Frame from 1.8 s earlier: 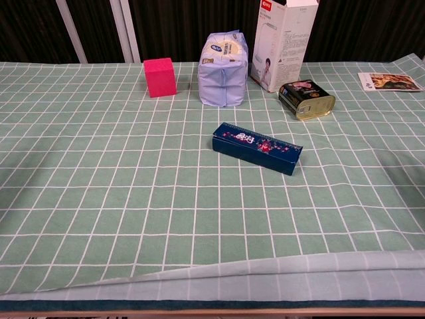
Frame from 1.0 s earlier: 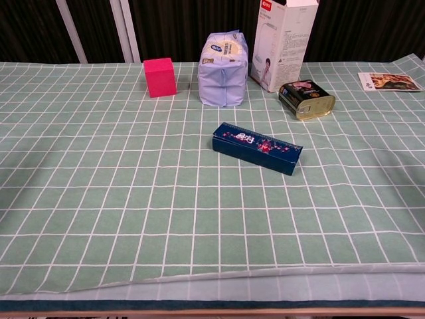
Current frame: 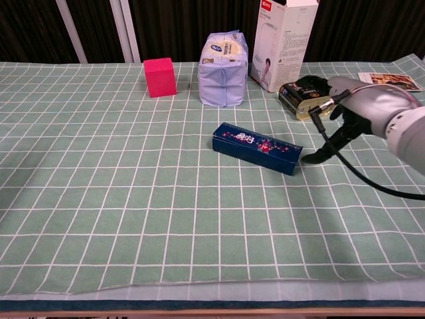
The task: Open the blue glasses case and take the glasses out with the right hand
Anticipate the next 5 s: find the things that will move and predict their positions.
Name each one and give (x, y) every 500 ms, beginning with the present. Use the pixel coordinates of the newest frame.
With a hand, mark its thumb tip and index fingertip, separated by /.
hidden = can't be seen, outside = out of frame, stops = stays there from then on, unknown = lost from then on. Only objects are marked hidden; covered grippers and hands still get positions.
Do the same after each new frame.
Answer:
right robot hand: (302, 159)/(296, 83) (292, 164)/(288, 93) (286, 167)/(283, 100) (285, 161)/(280, 97) (278, 159)/(272, 96) (254, 162)/(241, 105) (247, 161)/(226, 120) (240, 160)/(219, 131) (238, 161)/(218, 132) (237, 162)/(217, 132) (237, 161)/(216, 129)

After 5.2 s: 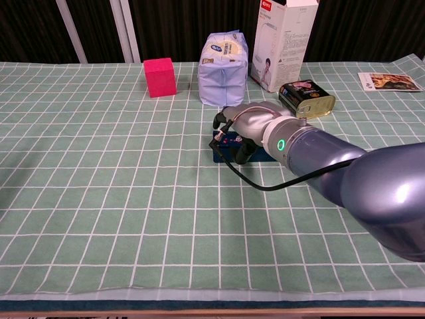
blue glasses case: (256, 146) (256, 146) (256, 142) (255, 140) (255, 140) (255, 140) (241, 150) (228, 175) (280, 187) (296, 178) (299, 173)
wire-framed glasses: hidden hidden hidden hidden hidden hidden hidden (252, 174) (285, 167) (290, 158) (290, 154)
right robot hand: (236, 161)/(215, 128) (239, 158)/(219, 129) (247, 129)/(232, 107) (254, 120)/(236, 74) (268, 140)/(248, 102) (251, 166)/(234, 132) (238, 185)/(223, 158) (264, 215)/(248, 191) (335, 204)/(316, 185) (339, 182)/(321, 166) (333, 175)/(315, 155)

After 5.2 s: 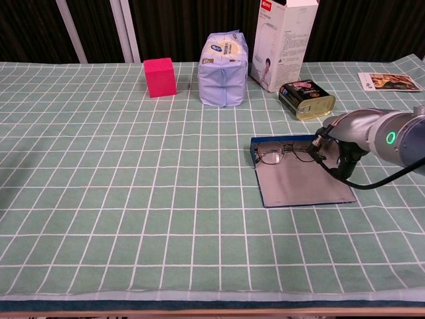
blue glasses case: (301, 171) (301, 171) (301, 171) (301, 171) (301, 171) (301, 171) (301, 172) (301, 173) (301, 173) (291, 162) (280, 150)
wire-framed glasses: (290, 152) (290, 152) (290, 152) (290, 152) (290, 152) (290, 153) (290, 153) (290, 154) (289, 152) (280, 141) (273, 130)
right robot hand: (330, 172)/(312, 150) (318, 139)/(303, 106) (307, 146)/(301, 110) (303, 148)/(296, 128) (303, 149)/(293, 133) (300, 148)/(292, 135) (298, 147)/(290, 136) (298, 147)/(290, 137) (297, 145)/(289, 135) (291, 136)/(283, 121) (284, 125)/(277, 107)

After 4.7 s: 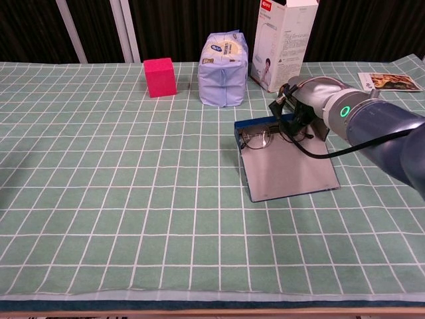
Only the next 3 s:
blue glasses case: (285, 156) (278, 146) (272, 141) (276, 140) (275, 137) (270, 137) (268, 139)
wire-framed glasses: (275, 134) (271, 127) (269, 129) (280, 168) (286, 191) stops
right robot hand: (287, 130)/(279, 113) (282, 121)/(276, 104) (280, 116)/(274, 98) (281, 118)/(276, 99) (278, 115)/(274, 91) (274, 114)/(272, 69) (337, 140)/(324, 68)

